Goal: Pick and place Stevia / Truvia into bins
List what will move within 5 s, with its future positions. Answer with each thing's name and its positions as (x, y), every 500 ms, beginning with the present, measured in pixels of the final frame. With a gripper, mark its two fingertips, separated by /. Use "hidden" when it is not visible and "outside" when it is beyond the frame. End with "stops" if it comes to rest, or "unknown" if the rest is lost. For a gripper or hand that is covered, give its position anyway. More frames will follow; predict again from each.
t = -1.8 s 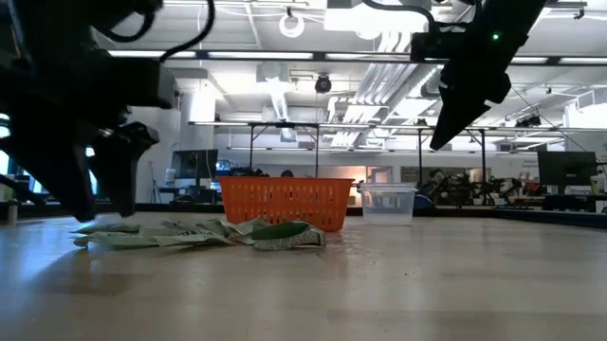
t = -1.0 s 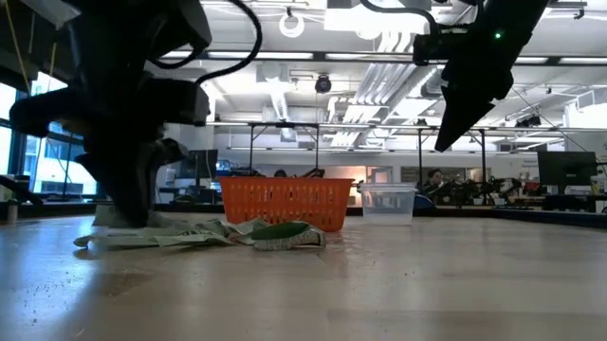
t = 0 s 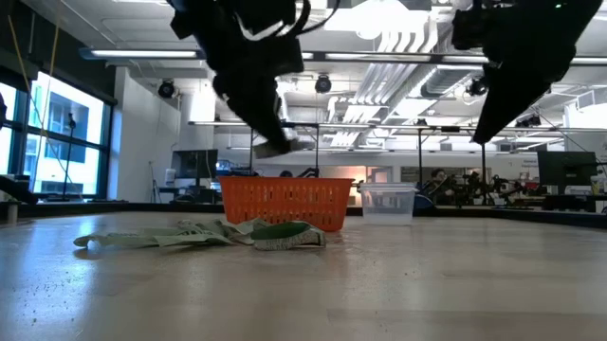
pale green sweetener packet: (116, 241) (116, 241) (116, 241) (117, 240) (121, 240) (126, 238) (130, 235) (146, 145) (268, 110) hidden hidden
robot's left gripper: (289, 149)/(288, 149) (244, 141)/(233, 133) (216, 166)/(183, 163) (158, 200)/(121, 191) (149, 234)/(149, 224) (144, 253)/(144, 257) (151, 258)/(150, 261) (131, 168)/(131, 168) (275, 134)/(275, 134) (213, 127)/(201, 114) (167, 134)/(145, 125)
robot's right gripper: (476, 142)/(480, 139) (482, 139)/(484, 136) (480, 139)/(480, 135) (484, 141)/(484, 137) (479, 140)/(479, 136) (482, 141)/(481, 137) (475, 144)/(476, 138) (466, 140)/(469, 134) (459, 140)/(464, 135) (464, 143)/(468, 137) (459, 143)/(459, 136)

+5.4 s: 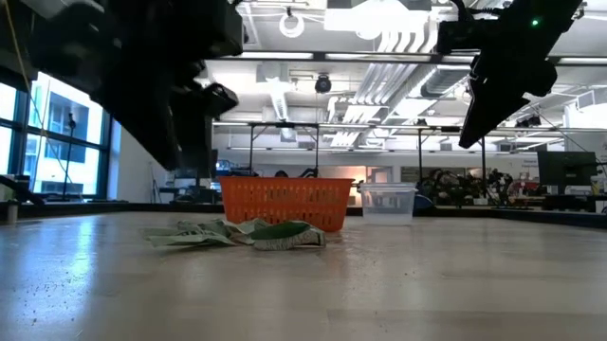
pale green sweetener packet: (192, 227) (192, 227) (165, 213) (187, 143) hidden hidden hidden hidden hidden hidden hidden
green and white Truvia packet: (287, 236) (287, 236) (287, 236) (287, 236) (287, 236) (287, 236) (287, 236) (287, 236) (285, 235) (278, 203) (266, 144)
robot's left gripper: (209, 174)/(179, 172) (204, 225)/(180, 226) (168, 240)/(164, 240) (161, 150)/(161, 150) (277, 158)/(275, 159) (211, 129)/(181, 118) (105, 85)/(73, 72) (49, 129)/(13, 117) (38, 153)/(5, 144) (36, 154)/(1, 147) (50, 147)/(19, 138)
robot's right gripper: (461, 145)/(461, 139) (462, 145)/(463, 139) (459, 146)/(461, 140) (458, 146)/(460, 139) (460, 146)/(463, 139) (452, 135)/(445, 132) (392, 138)/(371, 137) (318, 155)/(315, 158) (286, 232)/(289, 219) (304, 249)/(305, 248) (280, 148)/(280, 148)

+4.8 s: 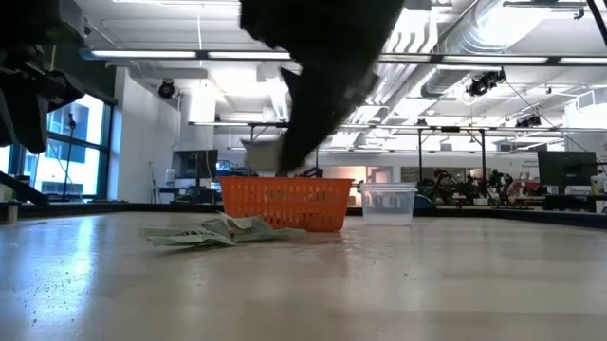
green and white Truvia packet: (271, 155) (291, 160) hidden hidden hidden hidden hidden hidden hidden hidden hidden
pale green sweetener packet: (190, 238) (190, 238) (190, 238) (190, 238) (190, 238) (190, 238) (206, 219) (234, 187) (262, 156) hidden hidden
pale green sweetener packet: (268, 235) (268, 235) (268, 235) (268, 235) (268, 235) (268, 235) (271, 235) (276, 235) (280, 235) stops
pale green sweetener packet: (215, 228) (215, 228) (215, 228) (215, 228) (215, 228) (215, 228) (218, 228) (223, 228) (228, 228) stops
robot's left gripper: (38, 152)/(3, 144) (65, 135)/(42, 122) (87, 125)/(74, 109) (145, 147)/(131, 129) (214, 184)/(213, 162) (173, 239)/(178, 233) (185, 249)/(187, 253) (174, 242)/(174, 243) (234, 142)/(234, 142) (278, 154)/(279, 152) (217, 141)/(200, 128)
robot's right gripper: (288, 171)/(288, 171) (313, 168)/(313, 168) (316, 174)/(314, 168) (370, 132)/(360, 130) (470, 142)/(459, 138) (475, 151)/(466, 144) (464, 152)/(458, 144) (460, 151)/(456, 143) (457, 149)/(454, 142) (457, 149)/(453, 143) (437, 144)/(425, 141)

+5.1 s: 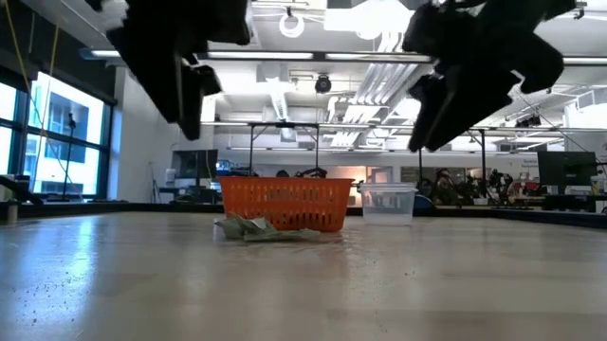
pale green sweetener packet: (282, 235) (282, 235) (282, 236) (302, 224) (318, 214) hidden hidden hidden hidden hidden hidden
pale green sweetener packet: (253, 225) (253, 225) (257, 222) (268, 214) (276, 207) (276, 207) (276, 207) (276, 207) (283, 218) (287, 224) (287, 224)
robot's left gripper: (196, 140)/(177, 124) (120, 131)/(97, 114) (45, 144)/(15, 130) (47, 147)/(18, 136) (65, 141)/(43, 130) (75, 136)/(58, 121) stops
robot's right gripper: (427, 148)/(412, 149) (361, 184)/(342, 180) (291, 238)/(283, 229) (296, 251)/(296, 247) (324, 199)/(324, 199) (302, 139)/(302, 139) (315, 148)/(310, 142) (337, 162)/(335, 162) (297, 179)/(297, 179) (322, 186)/(314, 182) (295, 199)/(280, 191)

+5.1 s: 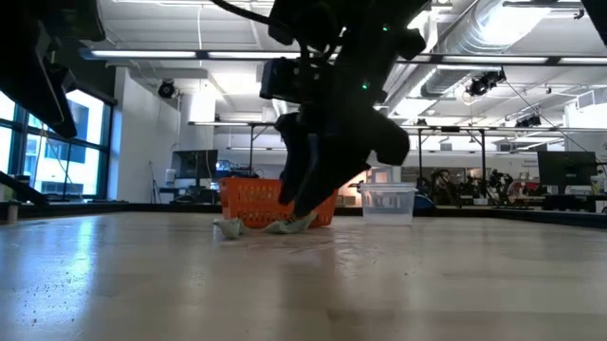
pale green sweetener packet: (287, 224) (287, 225) (305, 224) hidden hidden hidden hidden hidden hidden hidden hidden
pale green sweetener packet: (230, 228) (230, 228) (230, 228) (230, 228) (230, 228) (230, 228) (230, 228) (249, 198) (282, 147) hidden hidden
robot's left gripper: (71, 137)/(56, 122) (71, 137)/(56, 122) (71, 137)/(57, 123) (75, 136)/(61, 122) (97, 120)/(85, 100) (200, 147)/(166, 143) (246, 200)/(208, 209) (243, 230)/(228, 233) (260, 163)/(259, 163) (274, 156)/(274, 156) (246, 205)/(245, 205)
robot's right gripper: (294, 210)/(281, 200) (290, 223)/(281, 215) (314, 238)/(313, 237) (295, 141)/(295, 141) (297, 159)/(301, 156) (398, 131)/(381, 128) (450, 100)/(432, 95) (454, 98)/(440, 94) (444, 97)/(433, 90) (460, 135)/(449, 128) (467, 153)/(456, 145)

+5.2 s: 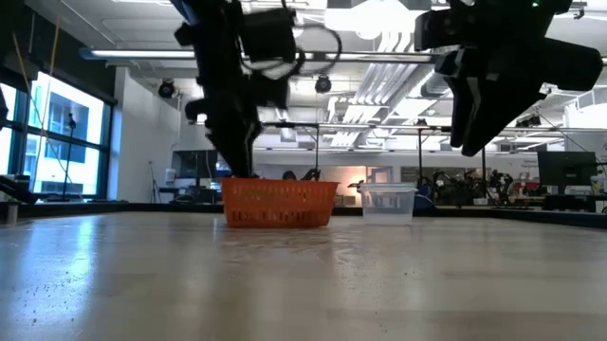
robot's left gripper: (247, 184)/(245, 184) (257, 137)/(253, 132) (231, 23)/(227, 10) (175, 13)/outside outside outside (142, 20)/(128, 4) (143, 63)/(131, 49) (148, 69)/(138, 55) (147, 83)/(137, 70) (147, 83)/(137, 70)
robot's right gripper: (465, 152)/(454, 145) (454, 154)/(444, 147) (395, 85)/(398, 90) (419, 21)/(423, 33) outside/(440, 19) (475, 25)/(466, 44) (490, 39)/(477, 58) (500, 53)/(484, 71) (494, 72)/(481, 90) stops

